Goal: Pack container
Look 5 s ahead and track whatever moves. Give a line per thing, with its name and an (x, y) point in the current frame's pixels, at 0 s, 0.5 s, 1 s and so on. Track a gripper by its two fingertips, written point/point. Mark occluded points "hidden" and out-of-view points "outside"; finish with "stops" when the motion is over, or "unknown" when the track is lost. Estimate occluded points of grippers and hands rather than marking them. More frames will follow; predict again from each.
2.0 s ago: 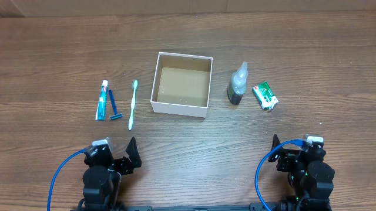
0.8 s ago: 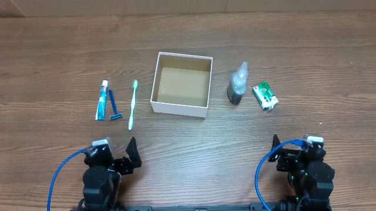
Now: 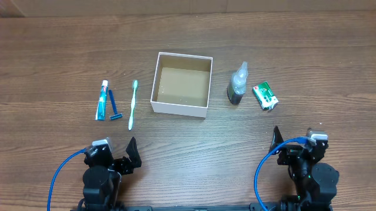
robot's right gripper: (276, 128)/(308, 129) (268, 116)/(297, 114) (261, 67)/(291, 68) (233, 72)/(260, 73) (227, 78)/(247, 78) (232, 82)/(247, 81) (234, 80)/(250, 79) (231, 78)/(249, 77) (232, 79)/(248, 78) (234, 80)/(248, 79) (242, 87)/(253, 86)

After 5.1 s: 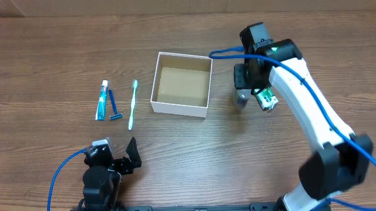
clear bottle with dark liquid: (243, 88) (195, 78) (198, 77) stops
green soap packet: (265, 96) hidden hidden hidden (265, 96) (266, 97) (265, 103) (231, 89) (194, 81) (181, 92) (183, 100)
robot's right gripper: (241, 83)/(253, 82) (193, 70)/(206, 66) (198, 67)/(210, 66) (199, 70)/(228, 68) (266, 75)/(297, 80) (255, 98)/(278, 98) (260, 101)/(273, 101) (240, 89)/(254, 87) (185, 98)/(197, 90) (187, 97)/(192, 82) (199, 109)/(220, 86)

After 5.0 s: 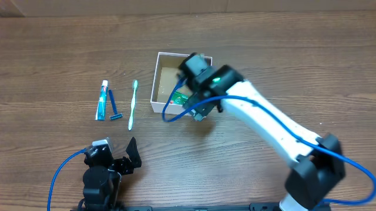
toothpaste tube: (102, 101) (102, 101) (102, 101) (102, 101) (102, 101) (103, 101) (112, 95) (147, 65) (168, 79) (166, 83) (165, 86)
robot's left gripper: (105, 145)/(133, 139) (104, 141)/(132, 136) (80, 127)/(113, 115) (71, 84)/(101, 75) (84, 101)/(107, 97) (94, 98)/(108, 96) (106, 100)/(108, 100) (142, 51)/(145, 51) (166, 72)/(180, 75) (119, 72)/(147, 73) (106, 106)/(127, 99)
robot's right gripper: (199, 109)/(220, 86) (266, 69)/(295, 77) stops

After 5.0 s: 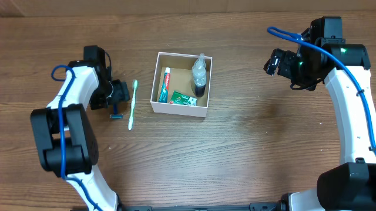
blue razor: (116, 105) (115, 102) (144, 81) (170, 74) (170, 79) (170, 84) stops
green toothbrush: (133, 104) (133, 104) (133, 104) (133, 104) (133, 104) (133, 102) (135, 88) (136, 73) (163, 80) stops
robot's left gripper: (105, 105)/(127, 99) (114, 105)/(116, 104) (148, 71)/(148, 71) (152, 77)/(165, 76) (122, 88)/(142, 85) (128, 99)/(142, 99) (133, 105)/(134, 105) (136, 73)/(136, 73) (161, 76)/(169, 76) (78, 67)/(113, 57) (33, 79)/(70, 61)

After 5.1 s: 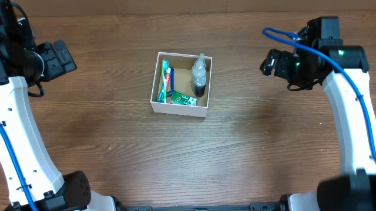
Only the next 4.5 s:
robot's left gripper: (33, 79)/(70, 61) (33, 79)/(70, 61) (33, 79)/(70, 61) (33, 79)/(70, 61) (33, 79)/(70, 61) (38, 83)/(79, 72) (98, 141)/(130, 143) (101, 144)/(132, 145) stops
robot's right gripper: (262, 69)/(291, 77) (299, 96)/(337, 101) (275, 132)/(305, 136) (273, 134)/(301, 139) stops

